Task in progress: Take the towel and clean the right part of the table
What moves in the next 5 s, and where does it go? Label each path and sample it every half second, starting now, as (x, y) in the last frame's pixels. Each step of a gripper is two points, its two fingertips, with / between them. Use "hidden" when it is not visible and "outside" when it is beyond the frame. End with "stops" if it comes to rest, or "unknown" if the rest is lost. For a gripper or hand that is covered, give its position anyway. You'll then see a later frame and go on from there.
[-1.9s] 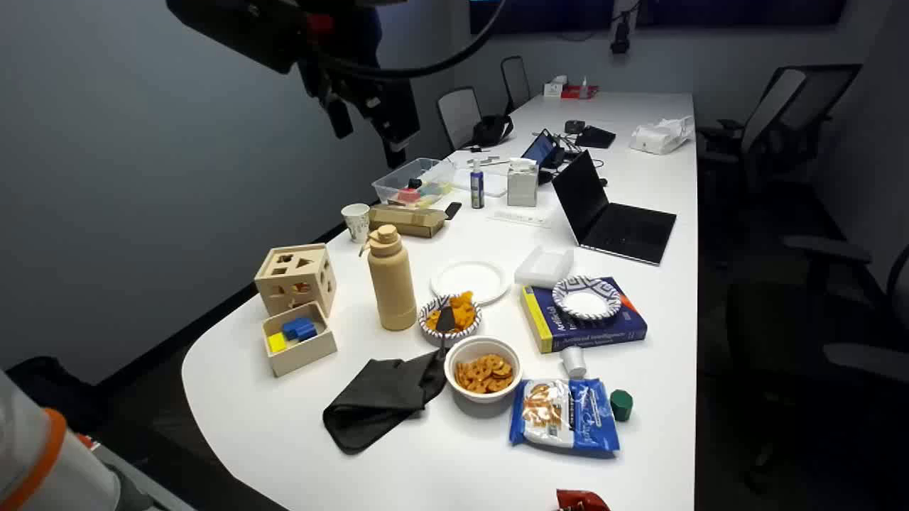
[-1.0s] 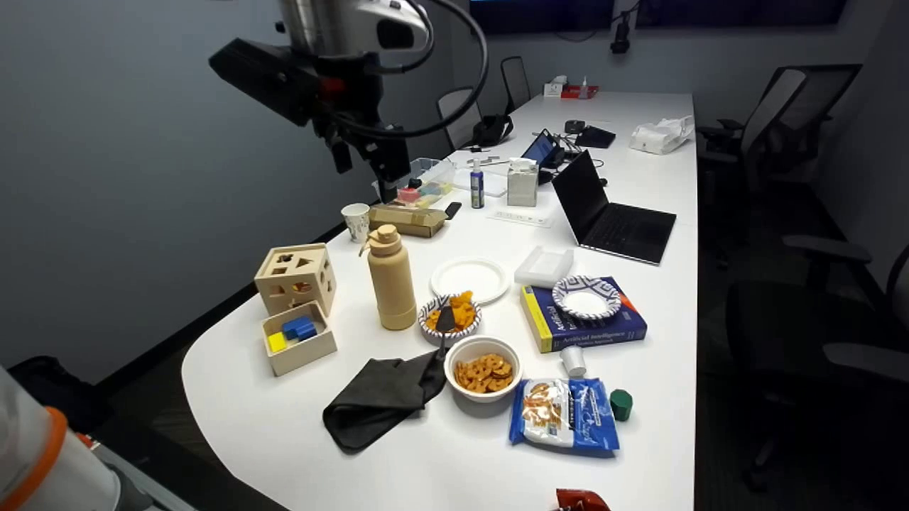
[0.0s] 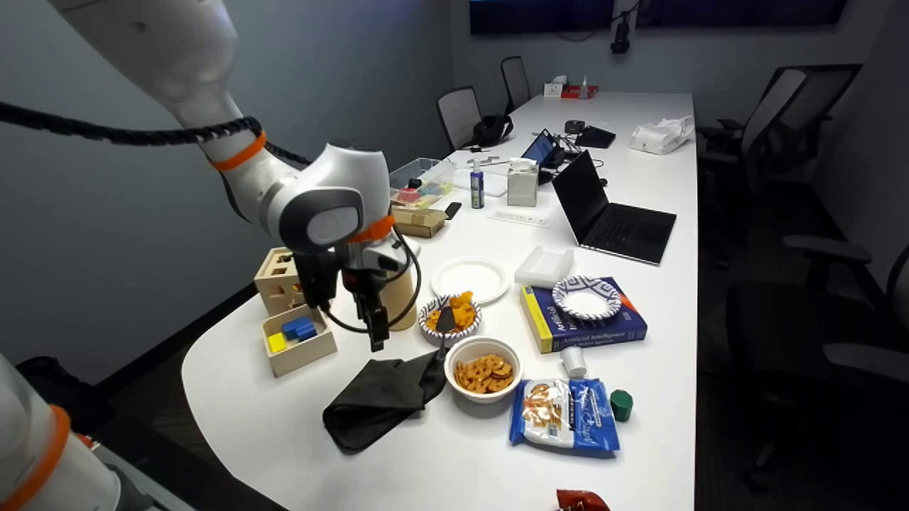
black towel: (381, 399) (381, 399) (381, 399) (383, 394) (376, 385) (348, 378) (311, 409) (312, 455) (365, 466) (397, 420) (386, 390)
gripper: (377, 348)/(363, 318) (381, 385)/(373, 350) (387, 412)/(381, 376) (388, 402)/(385, 387) (380, 379)/(379, 376) (349, 376)/(348, 373) (311, 407)/(310, 403) (310, 459)/(310, 455) (355, 472)/(356, 468) (399, 418)/(399, 414) (396, 378)/(396, 375)

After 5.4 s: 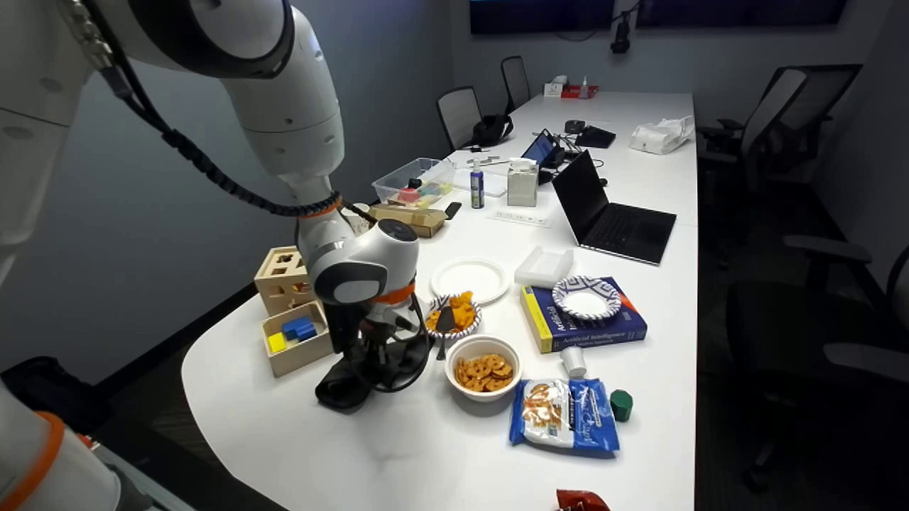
black towel: (369, 370) (333, 405) (345, 441) (367, 423) (363, 389) (341, 394) (356, 420) (387, 412) (366, 384) (349, 399) (373, 431)
gripper: (369, 370)/(368, 366) (328, 400)/(327, 397) (327, 449)/(327, 445) (372, 423)/(372, 419) (363, 371)/(363, 368) (327, 392)/(326, 388) (349, 421)/(348, 417) (387, 405)/(386, 401) (365, 368)/(364, 364) (335, 393)/(334, 389) (365, 430)/(365, 425)

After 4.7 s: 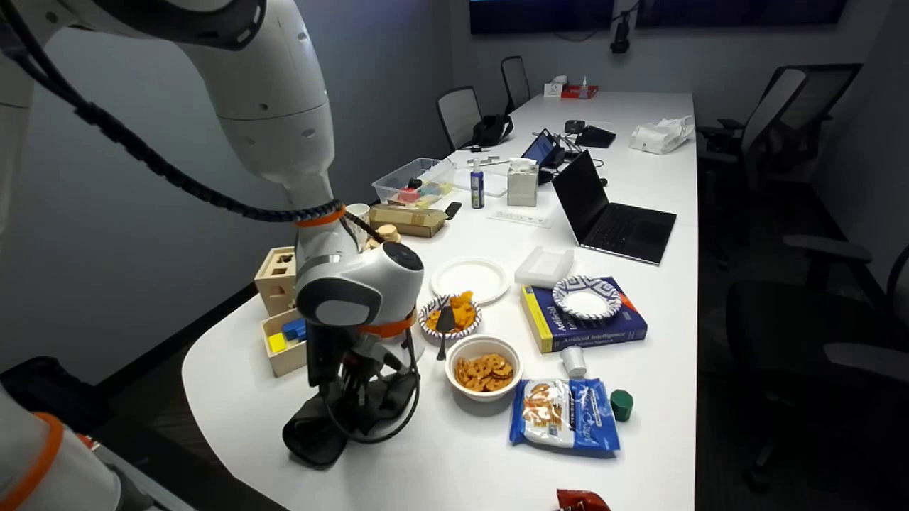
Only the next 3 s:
black towel: (348, 414) (394, 445) (440, 476) (472, 477) (497, 473) (505, 470) (507, 470)
gripper: (344, 410)/(344, 406) (384, 453)/(385, 448) (427, 464)/(428, 459) (458, 462)/(459, 457) (479, 454)/(480, 449) (476, 436)/(483, 405) (462, 416)/(469, 368)

